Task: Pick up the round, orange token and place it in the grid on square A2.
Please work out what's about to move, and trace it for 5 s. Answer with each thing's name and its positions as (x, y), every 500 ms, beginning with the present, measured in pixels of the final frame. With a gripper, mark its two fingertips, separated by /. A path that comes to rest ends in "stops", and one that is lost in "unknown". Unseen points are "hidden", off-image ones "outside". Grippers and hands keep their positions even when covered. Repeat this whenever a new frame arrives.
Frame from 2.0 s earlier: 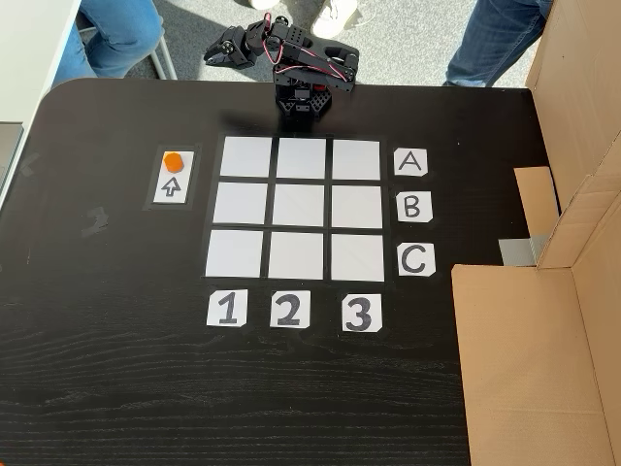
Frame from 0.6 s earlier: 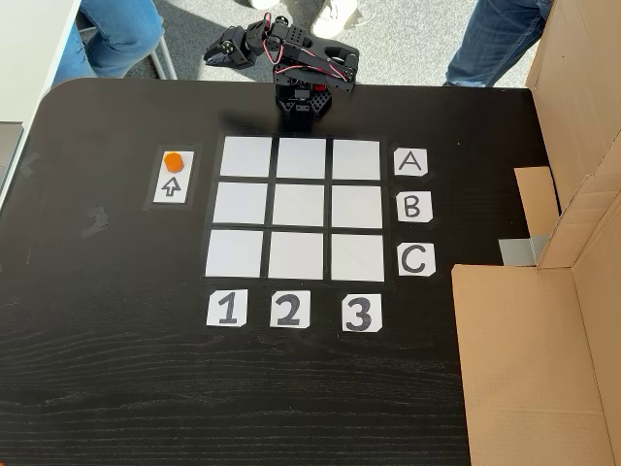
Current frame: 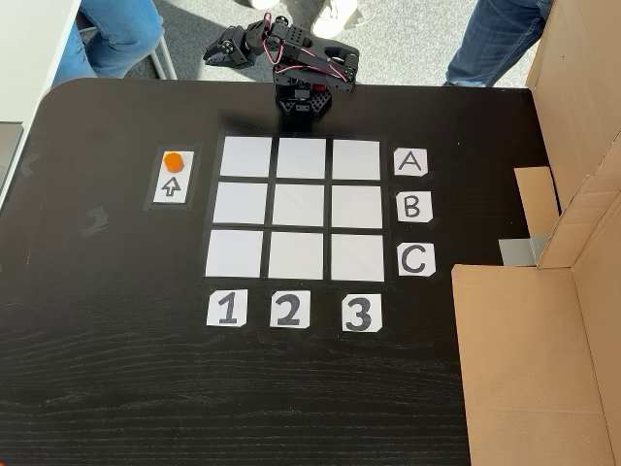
gripper: (205, 61)/(205, 61) (198, 63)/(198, 63) (188, 61)/(185, 59) (186, 63)/(171, 63) (172, 66)/(158, 72) (161, 80)/(144, 89) (164, 100)/(148, 113) (173, 120)/(155, 138) (178, 133)/(161, 154) (182, 144)/(167, 166) (182, 151)/(167, 173)

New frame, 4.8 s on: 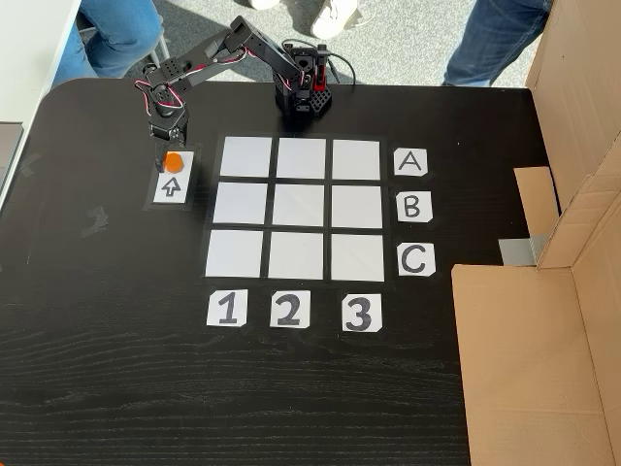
round orange token: (173, 162) (173, 162) (174, 160) (170, 148) (156, 119) (184, 110) (229, 121) (267, 132) (286, 141) (291, 147) (292, 150)
gripper: (182, 149)/(168, 171) (181, 154)/(165, 176) (183, 157)/(177, 166) (175, 149)/(170, 157) (158, 117)/(152, 124) (181, 106)/(180, 114) (229, 123)/(234, 131) (266, 134)/(274, 141) (284, 143)/(293, 148) (286, 150)/(296, 155) (288, 153)/(297, 158)

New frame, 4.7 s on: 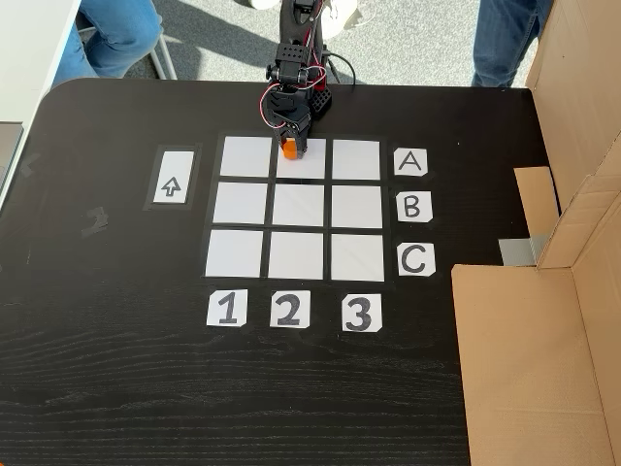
gripper: (287, 151)/(297, 156) (288, 153)/(301, 159) (282, 153)/(302, 164) (247, 148)/(263, 159) (179, 83)/(184, 89) (157, 20)/(148, 7) (175, 35)/(175, 34) (190, 59)/(190, 59) stops

